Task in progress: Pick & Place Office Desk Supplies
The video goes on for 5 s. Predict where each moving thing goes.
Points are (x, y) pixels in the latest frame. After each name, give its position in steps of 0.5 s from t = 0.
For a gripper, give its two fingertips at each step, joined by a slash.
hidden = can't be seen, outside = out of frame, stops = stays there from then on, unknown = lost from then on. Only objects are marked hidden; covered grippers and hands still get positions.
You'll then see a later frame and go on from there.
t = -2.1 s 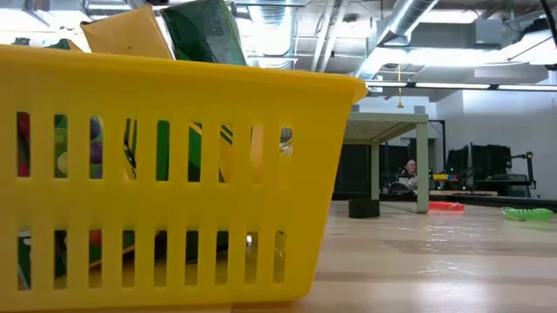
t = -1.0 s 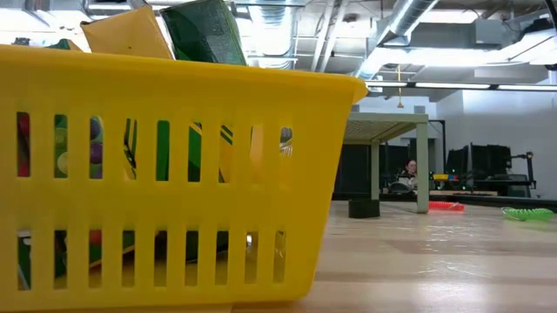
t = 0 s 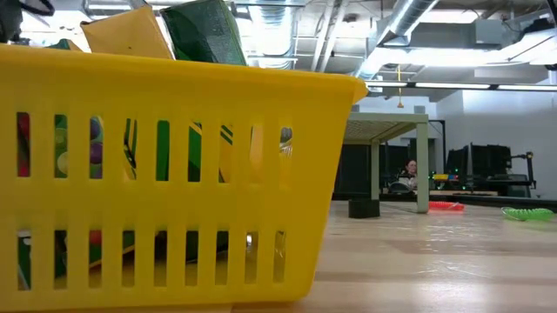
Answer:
black tape roll: (364, 209) (364, 209) (364, 209) (364, 209) (356, 206) (349, 202) hidden hidden hidden hidden hidden
black robot gripper: outside outside (332, 5)/(364, 19) (377, 136)/(413, 141) (360, 166)/(401, 172) (344, 196)/(390, 203) outside outside outside outside outside

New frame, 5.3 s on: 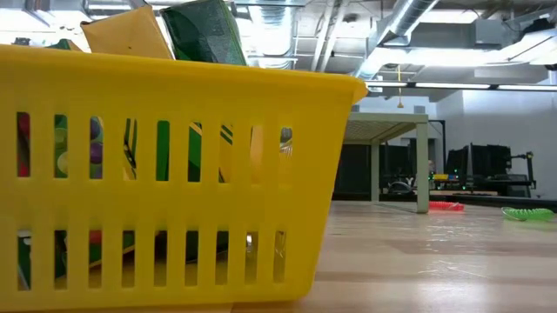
black robot gripper: outside outside outside outside outside outside outside outside outside (406, 47)/(419, 45) (420, 95)/(433, 92)

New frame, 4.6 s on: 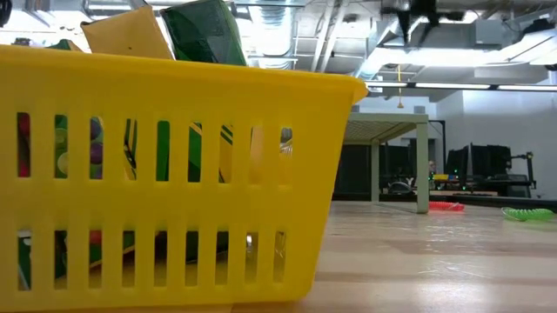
black robot gripper: (406, 47)/(419, 45) (424, 107)/(436, 104) (427, 142)/(441, 141) (430, 177)/(446, 177) (432, 192)/(446, 192) (433, 199)/(445, 199) (433, 200)/(444, 200) (438, 201)/(441, 201) (434, 201)/(438, 201) (425, 189)/(428, 189) (425, 135)/(428, 135)

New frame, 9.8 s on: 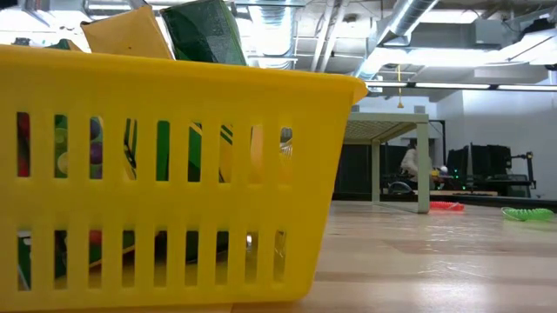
orange-red spiral keychain: (445, 206) (445, 206) (445, 206) (445, 206) (445, 206) (445, 206) (445, 206) (445, 206) (444, 206) (443, 197) (443, 184)
black robot gripper: outside outside outside (407, 22)/(416, 41) (456, 59)/(469, 72) (462, 119)/(487, 122) (448, 156)/(476, 159) (442, 182)/(470, 186) (439, 200)/(468, 204) (444, 199)/(469, 202) (450, 188)/(466, 191)

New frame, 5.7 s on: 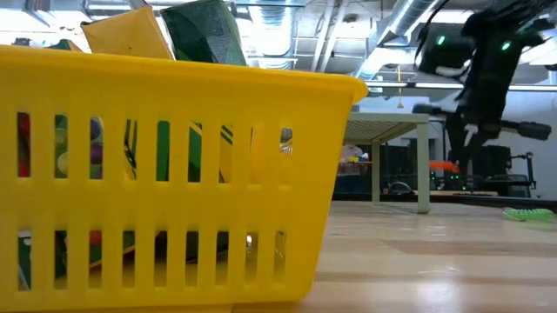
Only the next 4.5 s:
orange-red spiral keychain: (442, 166) (406, 73) hidden hidden hidden hidden hidden hidden hidden hidden
black robot gripper: (459, 172)/(463, 174) (417, 82)/(421, 83) outside outside outside outside outside outside outside outside

